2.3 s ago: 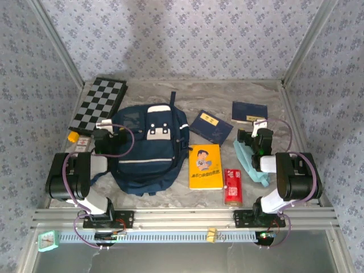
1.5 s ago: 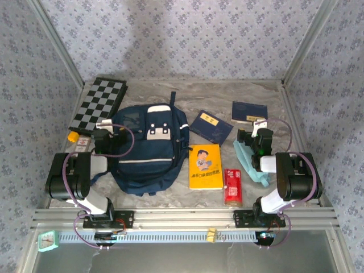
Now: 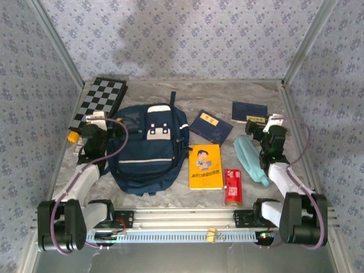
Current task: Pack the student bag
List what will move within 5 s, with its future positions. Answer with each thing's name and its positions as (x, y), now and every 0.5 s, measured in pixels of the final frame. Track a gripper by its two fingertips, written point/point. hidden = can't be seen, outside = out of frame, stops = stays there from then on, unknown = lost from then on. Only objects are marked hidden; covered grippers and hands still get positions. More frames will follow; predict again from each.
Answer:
navy blue backpack: (149, 148) (149, 148) (149, 148) (149, 148) (153, 143) (157, 137) (161, 132) (161, 132) (160, 131) (161, 126) (161, 121)
dark blue book with yellow label: (211, 128) (211, 128) (211, 128) (211, 128) (213, 128) (215, 129) (217, 129) stops
left gripper: (121, 120)/(122, 133) (125, 128)/(127, 139) (128, 137)/(132, 146) (132, 145)/(136, 153) (136, 140)/(140, 147) (140, 134)/(144, 141) (144, 129)/(148, 135) (145, 136)/(149, 143) (145, 143)/(149, 150) (140, 129)/(144, 136) (135, 115)/(140, 122)
right gripper: (248, 121)/(246, 133) (226, 123)/(223, 136) (203, 126)/(201, 139) (181, 129)/(179, 142) (184, 127)/(182, 139) (187, 125)/(185, 135) (190, 123)/(188, 132) (187, 127)/(186, 135) (185, 130)/(183, 138) (179, 131)/(179, 139) (176, 131)/(177, 139)

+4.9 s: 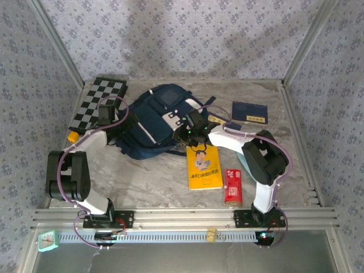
navy blue backpack: (161, 121) (160, 121) (158, 120) (157, 120) (156, 119) (155, 119) stops
left gripper: (134, 114)/(138, 121) (142, 119)/(146, 127) (164, 146)/(164, 157) (179, 152)/(178, 161) (184, 147)/(183, 154) (186, 142)/(185, 149) (184, 141)/(182, 147) (173, 148)/(172, 154) (169, 149)/(168, 155) stops
right gripper: (175, 132)/(175, 139) (181, 130)/(182, 136) (183, 131)/(183, 137) (183, 129)/(183, 135) (182, 127)/(183, 134) (183, 126)/(183, 132) (183, 124)/(183, 131) (182, 123)/(183, 129) (181, 117)/(182, 123) (178, 115)/(180, 123) (172, 123)/(178, 138)

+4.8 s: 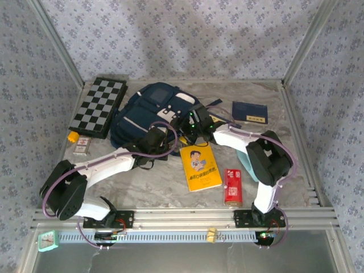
navy blue backpack: (154, 117) (154, 117) (156, 118) (159, 118) (161, 118) (160, 118) (159, 120) (155, 121) stops
left gripper: (169, 147)/(168, 154) (168, 147)/(167, 154) (158, 152)/(157, 159) (163, 149)/(161, 157) (167, 146)/(166, 154) (167, 148)/(165, 156) (167, 152)/(164, 160) (164, 148)/(163, 156) (155, 148)/(154, 156) (146, 149)/(146, 155) (137, 145)/(137, 151)
right gripper: (172, 122)/(179, 138) (173, 125)/(177, 137) (178, 119)/(178, 127) (180, 119)/(180, 127) (176, 131)/(178, 142) (176, 132)/(177, 139) (185, 124)/(184, 131) (184, 118)/(183, 125) (184, 122)/(183, 129) (184, 125)/(182, 132) (184, 127)/(182, 134)

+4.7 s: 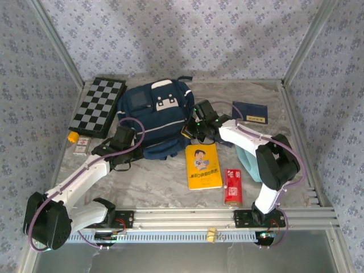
yellow book: (204, 167) (204, 167) (204, 167) (204, 167) (204, 167) (204, 167) (204, 167) (201, 167) (197, 168) stops
red flat box: (233, 187) (233, 187) (233, 187) (233, 187) (233, 187) (233, 187) (233, 187) (233, 185) (231, 181) stops
left gripper: (143, 149)/(143, 155) (134, 143)/(135, 149) (126, 138)/(127, 143) (120, 131)/(121, 136) (124, 125)/(126, 131) (148, 131)/(150, 142) (169, 146)/(172, 156) (183, 157)/(185, 166) (184, 161)/(186, 170) stops
right gripper: (184, 126)/(182, 134) (184, 128)/(182, 135) (184, 129)/(183, 136) (182, 130)/(180, 137) (179, 130)/(178, 138) (191, 135)/(189, 145) (199, 149)/(197, 159) (204, 158)/(202, 168) (201, 159)/(200, 169) (201, 159)/(200, 168) (204, 160)/(202, 167)

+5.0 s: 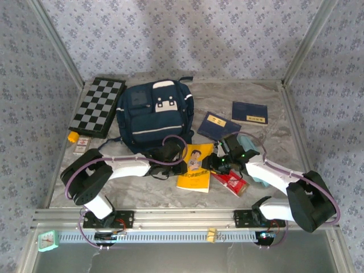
yellow book: (196, 167) (199, 164) (199, 151) (195, 131) (190, 123) (189, 116) (188, 109) (191, 109) (194, 111) (202, 117) (212, 126)
left gripper: (186, 163)/(187, 171) (189, 161)/(189, 170) (184, 148)/(185, 157) (178, 133)/(178, 142) (176, 131)/(177, 140) (176, 126)/(177, 135) (176, 120)/(177, 129) (176, 120)/(178, 129) (177, 122)/(178, 132) (175, 128)/(174, 138) (174, 139)/(169, 147)
right gripper: (204, 160)/(202, 167) (209, 158)/(207, 166) (211, 147)/(210, 154) (211, 130)/(210, 137) (206, 121)/(205, 129) (203, 119)/(201, 127) (200, 118)/(198, 126) (203, 118)/(201, 126) (207, 119)/(205, 127) (214, 123)/(212, 130) (221, 130)/(220, 137)

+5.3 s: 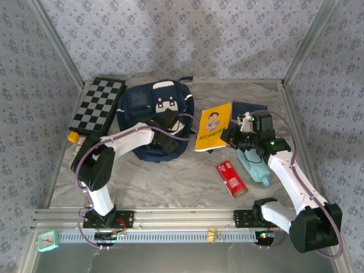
navy blue backpack: (156, 121) (155, 117) (155, 115) (156, 118) (157, 121) (158, 123) (158, 124) (157, 125) (157, 125) (155, 126) (153, 128)
yellow book: (213, 127) (214, 127) (217, 126) (196, 124) (176, 122) (160, 120) (161, 121) (160, 121) (159, 116) stops
left gripper: (177, 146)/(171, 152) (173, 139)/(168, 143) (172, 131)/(167, 136) (169, 126)/(164, 130) (166, 120)/(161, 125) (163, 116)/(159, 121) (161, 117)/(157, 122) (160, 118)/(155, 123) (160, 118)/(155, 123) (158, 126)/(154, 130) (157, 137)/(152, 142)
right gripper: (222, 131)/(221, 138) (224, 131)/(222, 138) (226, 130)/(224, 137) (205, 126)/(203, 133) (184, 122)/(183, 129) (167, 119)/(166, 126) (168, 124)/(167, 133) (169, 129)/(169, 141) (169, 125)/(169, 137) (182, 132)/(182, 143) (205, 140)/(204, 151)

